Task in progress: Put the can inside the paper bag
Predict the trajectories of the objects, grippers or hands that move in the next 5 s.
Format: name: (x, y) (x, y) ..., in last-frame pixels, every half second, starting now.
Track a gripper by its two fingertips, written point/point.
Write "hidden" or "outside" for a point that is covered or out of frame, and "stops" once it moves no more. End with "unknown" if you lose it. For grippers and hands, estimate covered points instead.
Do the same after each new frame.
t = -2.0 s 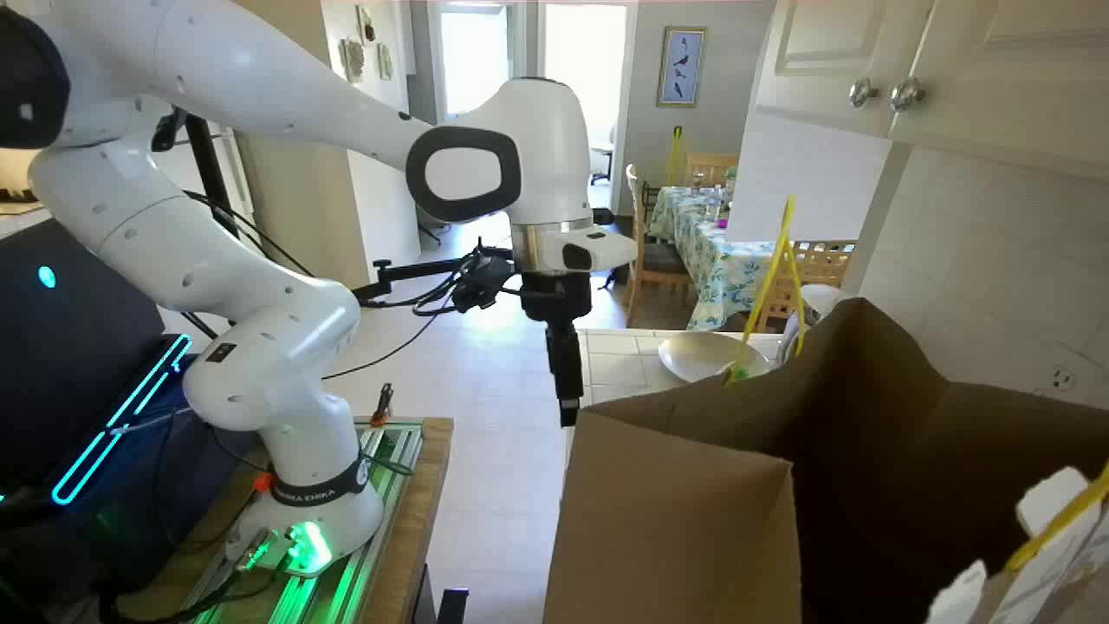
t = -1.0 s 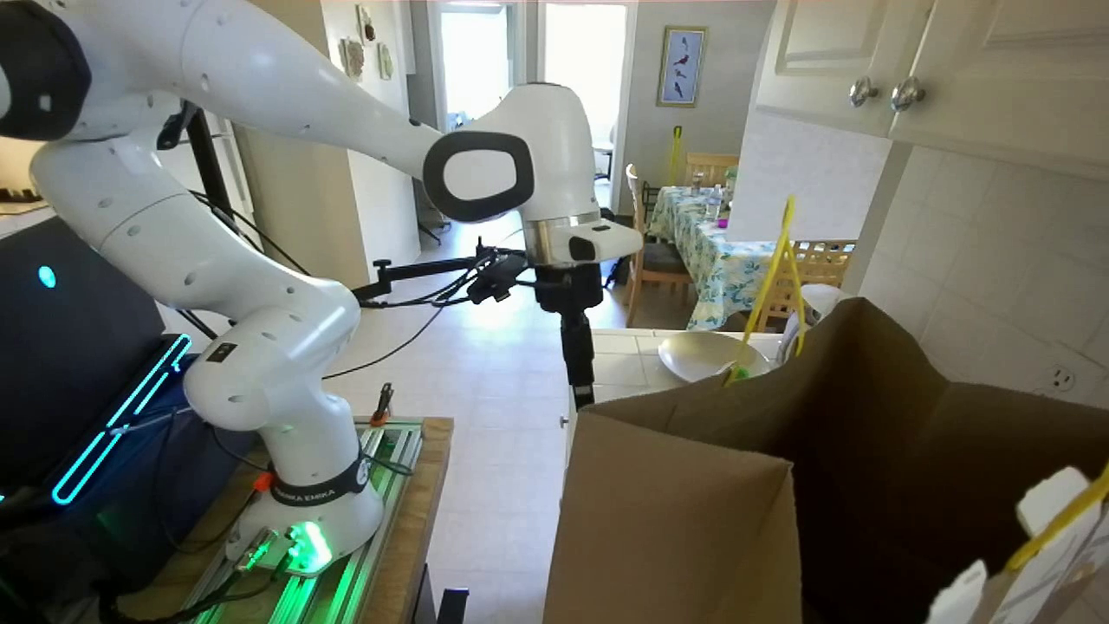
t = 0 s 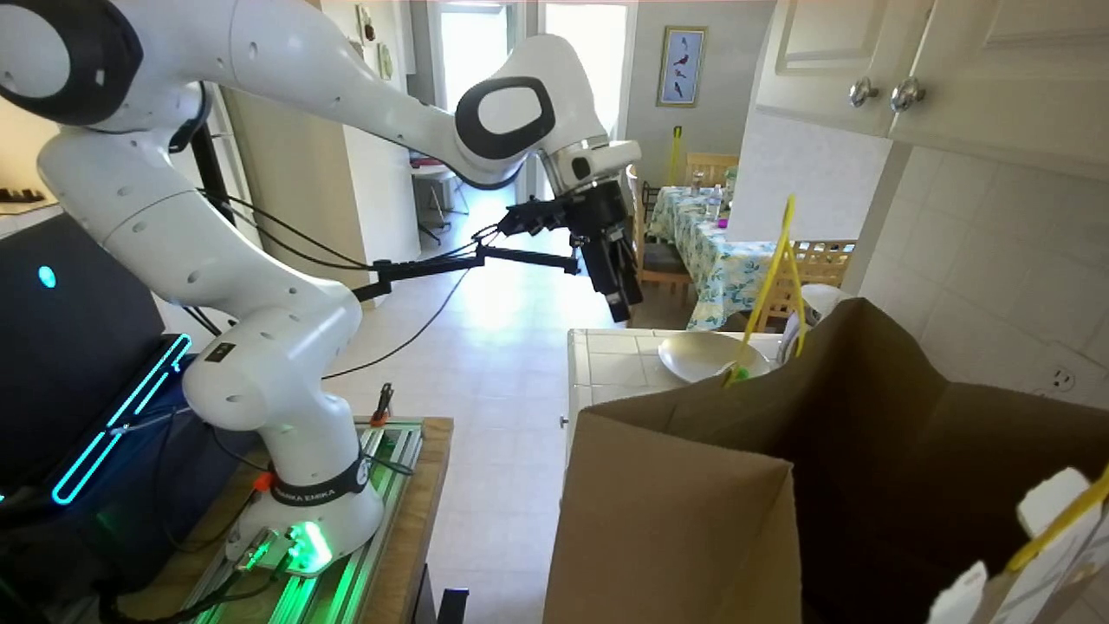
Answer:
gripper: (624, 319)/(637, 303) (624, 306)/(640, 291) (628, 304)/(642, 289) (631, 308)/(652, 293) (636, 320)/(665, 304) (637, 319)/(666, 303) (645, 335)/(675, 319) (646, 374)/(676, 357) (654, 404)/(684, 387) (658, 426)/(689, 406) (675, 437)/(697, 421)

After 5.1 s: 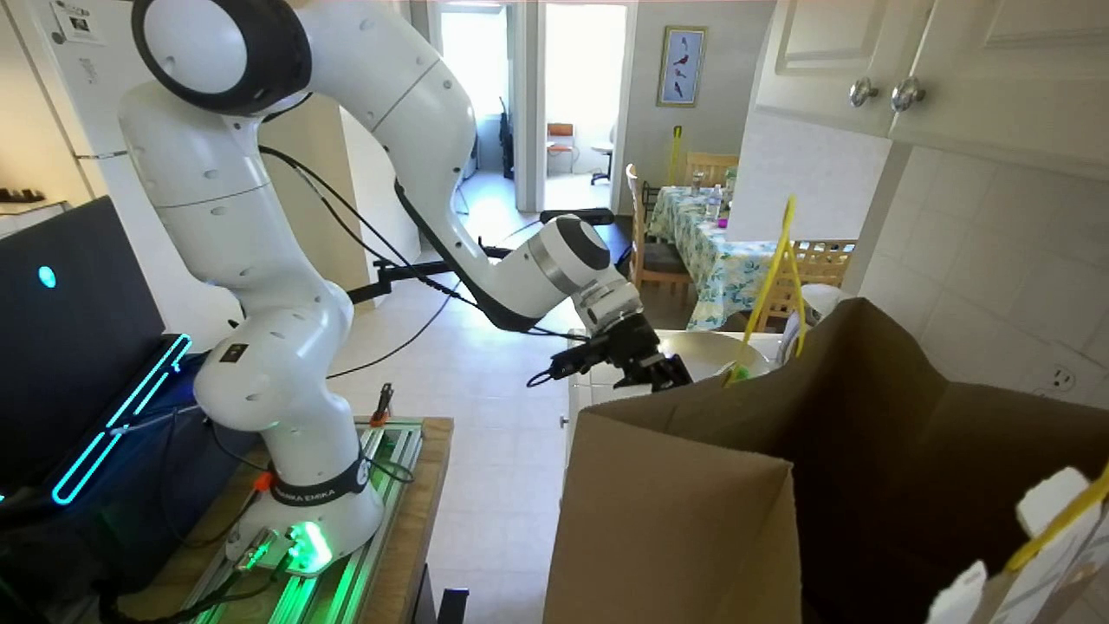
orange Monster drink can: hidden hidden hidden hidden (717, 314) (743, 187) (769, 61) (910, 48) (1032, 151) (1057, 243) hidden
gripper: (678, 439)/(698, 424) (686, 446)/(704, 431) (698, 441)/(703, 438) (700, 406)/(701, 405) (709, 291)/(710, 290) (709, 113)/(712, 113) outside outside (1083, 16)/(1093, 12) (1033, 182)/(1039, 179) (927, 280)/(933, 278)

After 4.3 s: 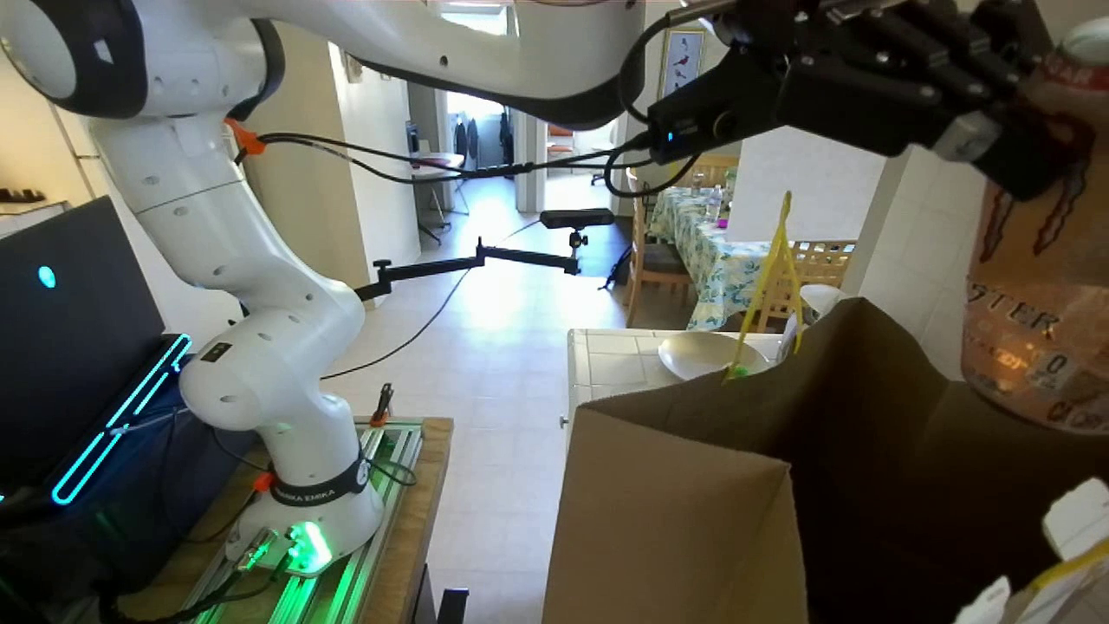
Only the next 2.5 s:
gripper: (1068, 166)/(1076, 163) (948, 250)/(954, 249) (894, 325)/(902, 323) (840, 254)/(913, 237) (747, 85)/(824, 69) (686, 125)/(733, 102)

